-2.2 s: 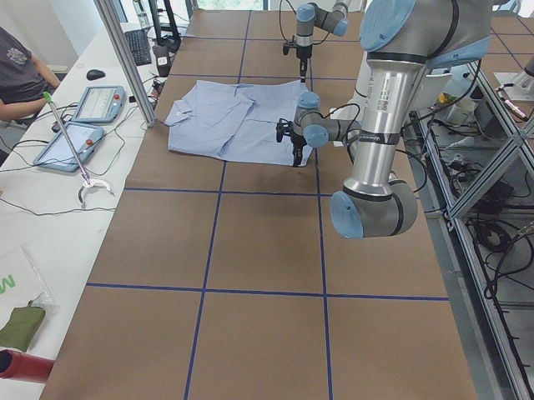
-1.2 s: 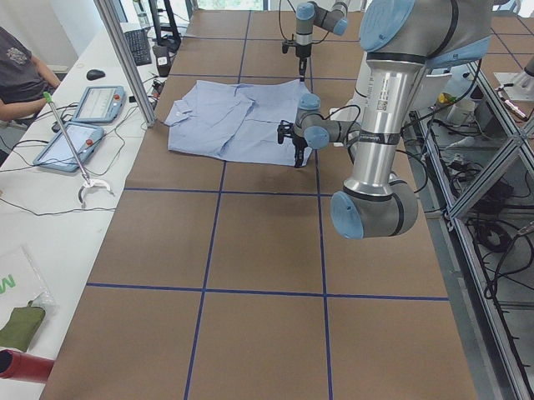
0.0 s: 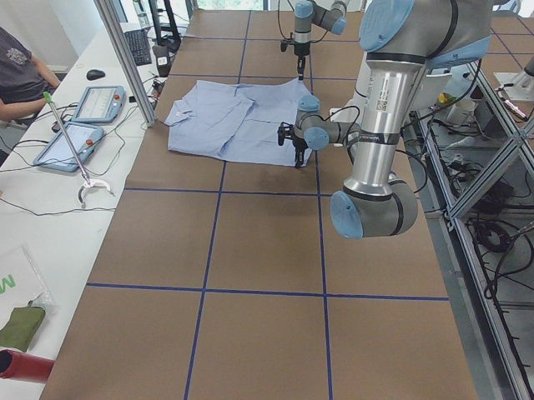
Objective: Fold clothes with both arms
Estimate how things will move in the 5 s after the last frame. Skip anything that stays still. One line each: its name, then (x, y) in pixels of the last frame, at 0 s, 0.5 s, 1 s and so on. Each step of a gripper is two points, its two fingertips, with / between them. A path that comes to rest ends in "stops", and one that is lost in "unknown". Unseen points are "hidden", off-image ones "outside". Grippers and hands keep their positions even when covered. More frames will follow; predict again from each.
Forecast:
light blue shirt: (240, 123) (240, 123) (240, 122) (242, 122) (247, 123) (253, 123) stops
robot's left gripper: (297, 168)/(297, 162) (297, 166)/(297, 162) (297, 164)/(297, 161) (298, 159)/(298, 159) (307, 149)/(307, 149) (316, 150)/(316, 150) (317, 151)/(317, 151) (317, 152)/(317, 152) (317, 153)/(317, 152) (319, 150)/(319, 150) (318, 140)/(318, 140)
robot's right gripper: (301, 81)/(301, 80) (301, 81)/(301, 80) (301, 81)/(301, 81) (301, 80)/(301, 80) (303, 76)/(303, 76) (301, 72)/(301, 72) (300, 71)/(300, 71) (299, 71)/(299, 71) stops

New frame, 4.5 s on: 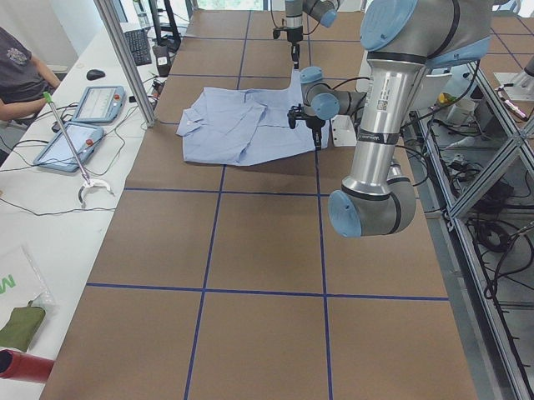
robot's left gripper: (318, 150)/(318, 149) (319, 139)/(319, 139) (318, 130)/(318, 129) (312, 126)/(312, 125) (313, 134)/(313, 133) (312, 138)/(312, 137) (312, 141)/(312, 141) (309, 144)/(309, 144) (306, 146)/(306, 146) stops

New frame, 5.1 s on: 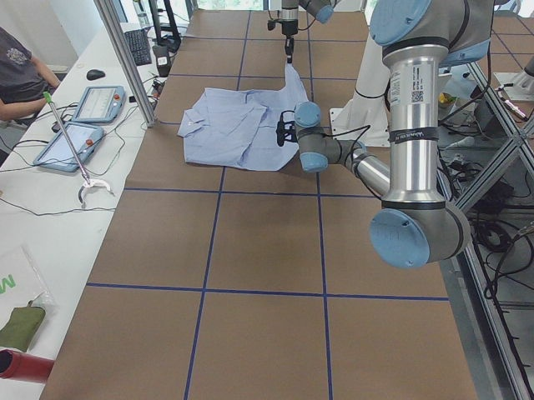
light blue shirt: (247, 124) (249, 122) (250, 120) (254, 120) (259, 121) (264, 122) (262, 124) (253, 126) (246, 127) (241, 126) (239, 127)
robot's left gripper: (304, 148)/(304, 148) (305, 145)/(305, 145) (313, 140)/(313, 140) (322, 137)/(322, 137) (332, 131)/(332, 131) (333, 125)/(333, 125) (324, 126)/(324, 126) (289, 123)/(289, 123) (253, 124)/(253, 124) (232, 134)/(232, 134) (219, 146)/(219, 145)
robot's right gripper: (290, 64)/(290, 64) (290, 63)/(290, 63) (296, 58)/(296, 58) (308, 53)/(308, 53) (315, 50)/(315, 50) (315, 52)/(315, 52) (299, 55)/(299, 55) (273, 59)/(273, 59) (251, 66)/(251, 66) (238, 66)/(238, 66) (227, 71)/(227, 71)

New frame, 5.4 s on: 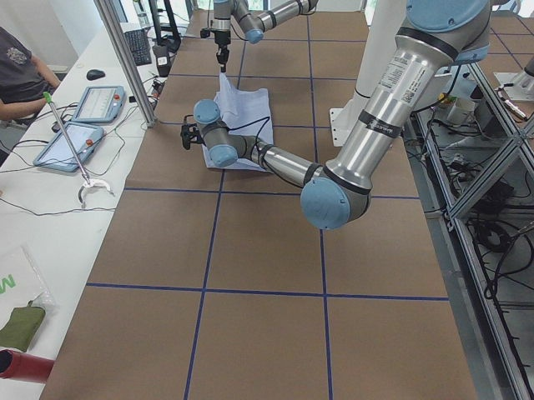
robot's left gripper: (215, 153)/(215, 153) (214, 156)/(214, 156) (213, 154)/(213, 154) (211, 157)/(211, 151) (211, 162)/(208, 143) (212, 155)/(209, 135) (213, 149)/(210, 128) stops
robot's right gripper: (224, 73)/(224, 73) (223, 74)/(223, 74) (222, 75)/(222, 75) (222, 76)/(225, 73) (239, 80)/(242, 75) (255, 87)/(257, 81) (262, 93)/(263, 87) (264, 95)/(264, 93) (263, 93)/(263, 93) stops

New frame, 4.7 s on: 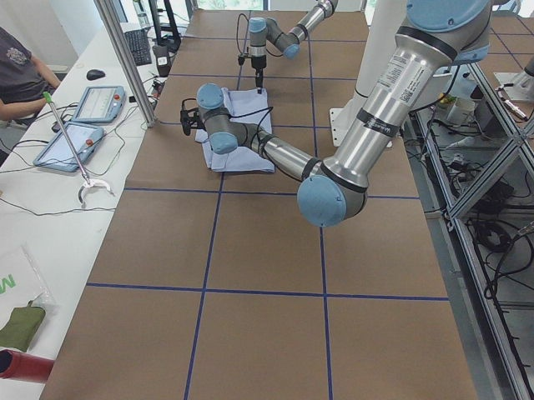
light blue shirt: (238, 131) (238, 131) (238, 131) (238, 131) (238, 131) (238, 131) (238, 131) (239, 130) (243, 127) (248, 122) (265, 113)
robot's right gripper: (260, 94)/(261, 91) (258, 95)/(259, 90) (256, 94)/(257, 91) (255, 93)/(256, 90) (255, 93)/(256, 91) (256, 93)/(257, 91) (256, 94)/(257, 92) (257, 92)/(257, 92) (267, 85)/(267, 85) (283, 82)/(283, 82) (304, 74)/(304, 74)

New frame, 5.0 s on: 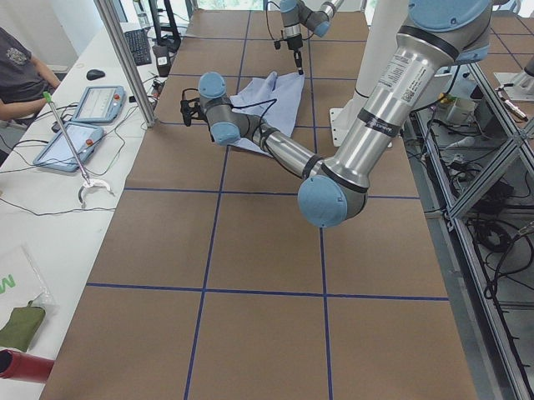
light blue shirt: (263, 113) (284, 106) stops
robot's left gripper: (214, 138)/(210, 117) (215, 138)/(212, 116) (223, 137)/(220, 116) (254, 138)/(250, 118) (280, 137)/(272, 121) (291, 141)/(283, 128) (294, 148)/(286, 137) (298, 150)/(291, 140) (296, 148)/(292, 143) stops
robot's right gripper: (302, 75)/(302, 75) (326, 69)/(326, 69) (326, 69)/(327, 66) (296, 59)/(300, 57) (278, 50)/(283, 50) stops

